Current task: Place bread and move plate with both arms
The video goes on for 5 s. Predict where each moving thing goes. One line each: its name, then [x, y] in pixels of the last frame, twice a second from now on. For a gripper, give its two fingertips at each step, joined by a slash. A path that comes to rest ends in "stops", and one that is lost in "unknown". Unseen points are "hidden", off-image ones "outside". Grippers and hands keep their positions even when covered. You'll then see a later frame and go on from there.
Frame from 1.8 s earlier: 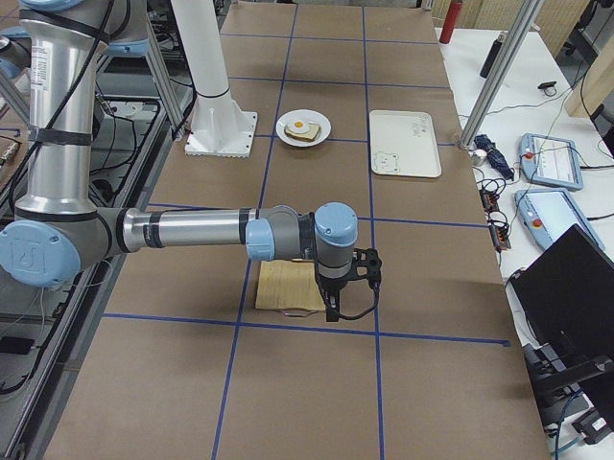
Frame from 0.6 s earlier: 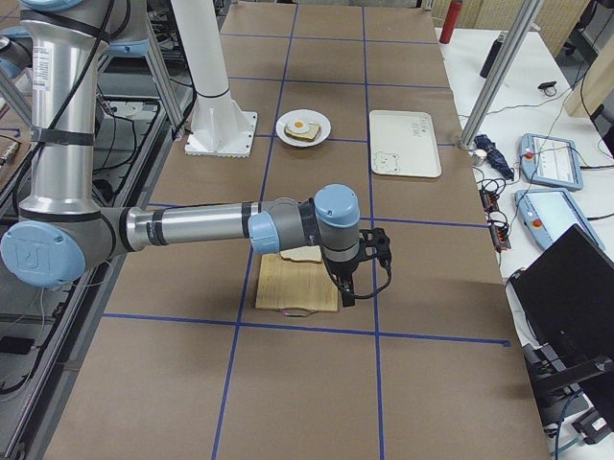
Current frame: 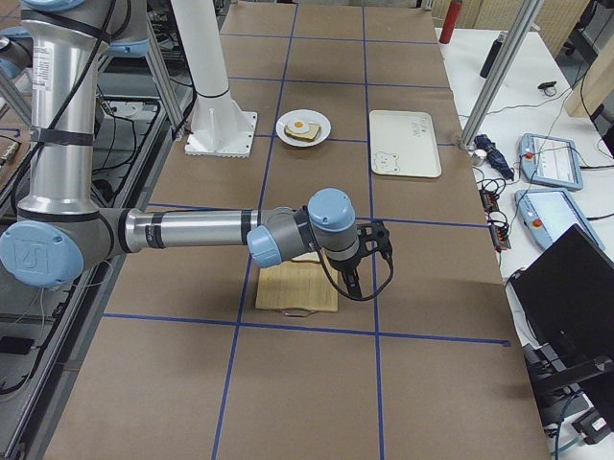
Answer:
robot's right gripper: [348, 262]/[357, 293] [337, 252]/[339, 282] [327, 246]/[327, 272] [322, 250]/[322, 268] [320, 254]/[320, 262] [318, 254]/[318, 257] [317, 252]/[317, 253] [320, 245]/[320, 245] [329, 222]/[330, 223] [356, 185]/[355, 186] [352, 146]/[352, 147]

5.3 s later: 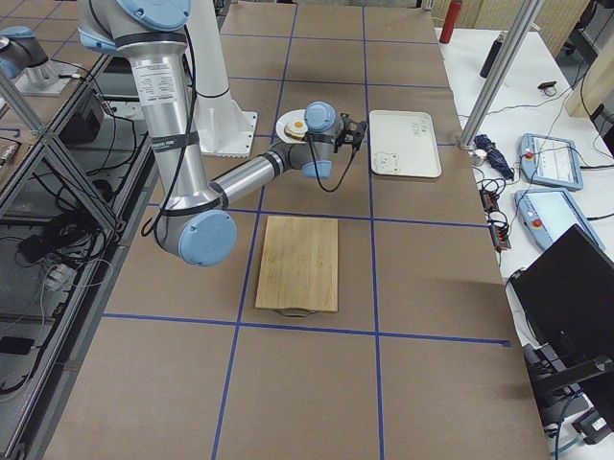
robot's left gripper: outside outside outside outside outside outside outside/[364, 2] [364, 26]/[361, 29] [345, 52]/[344, 51] [326, 77]/[326, 75] [311, 106]/[311, 105]
robot's right gripper: [342, 132]/[342, 133] [320, 118]/[320, 118] [313, 127]/[312, 127] [311, 133]/[311, 133] [312, 134]/[311, 136] [330, 122]/[324, 141] [363, 141]/[360, 162] [374, 195]/[380, 217] [350, 259]/[358, 289] [326, 288]/[332, 321] [324, 289]/[330, 322]

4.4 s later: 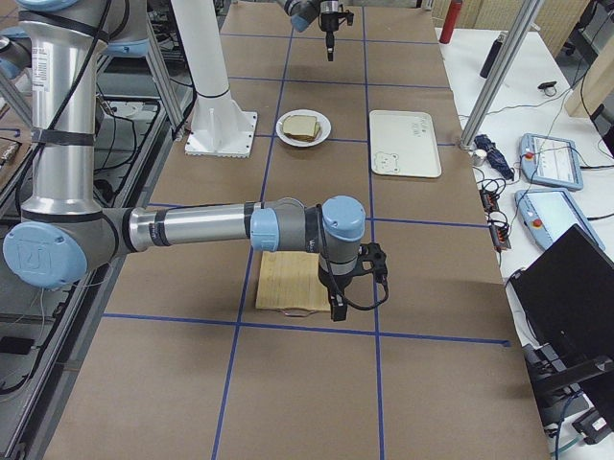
plain bread slice: [300, 126] [300, 126] [300, 126] [300, 126] [300, 126] [299, 128] [302, 127] [311, 121] [346, 121] [387, 123] [415, 125]
white plate with egg toast: [303, 127] [303, 127] [303, 127] [303, 128] [303, 128] [303, 130] [306, 129] [315, 123] [348, 122] [387, 123] [413, 126]
robot's left gripper: [329, 73]/[328, 70] [312, 103]/[312, 102] [307, 113]/[307, 112] [304, 117]/[304, 116] [301, 121]/[301, 120] [301, 122]/[300, 122] [299, 121]/[299, 120] [304, 114]/[305, 114] [332, 108]/[332, 108] [375, 113]/[376, 113] [394, 123]/[395, 123]

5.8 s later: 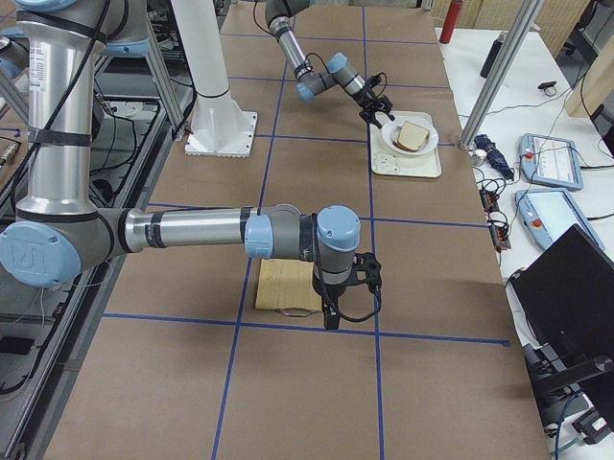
robot's left gripper: [384, 133]/[395, 127] [370, 125]/[382, 119] [354, 105]/[360, 108] [356, 79]/[353, 91] [372, 35]/[365, 47] [365, 2]/[358, 12] outside outside stops
robot's right gripper: [324, 292]/[329, 325] [324, 292]/[329, 325] [323, 294]/[328, 327] [322, 295]/[327, 329] [321, 297]/[326, 330] [321, 297]/[326, 331] [320, 299]/[325, 332] [321, 299]/[325, 332] [321, 298]/[324, 332] [320, 300]/[323, 334] [318, 303]/[322, 336]

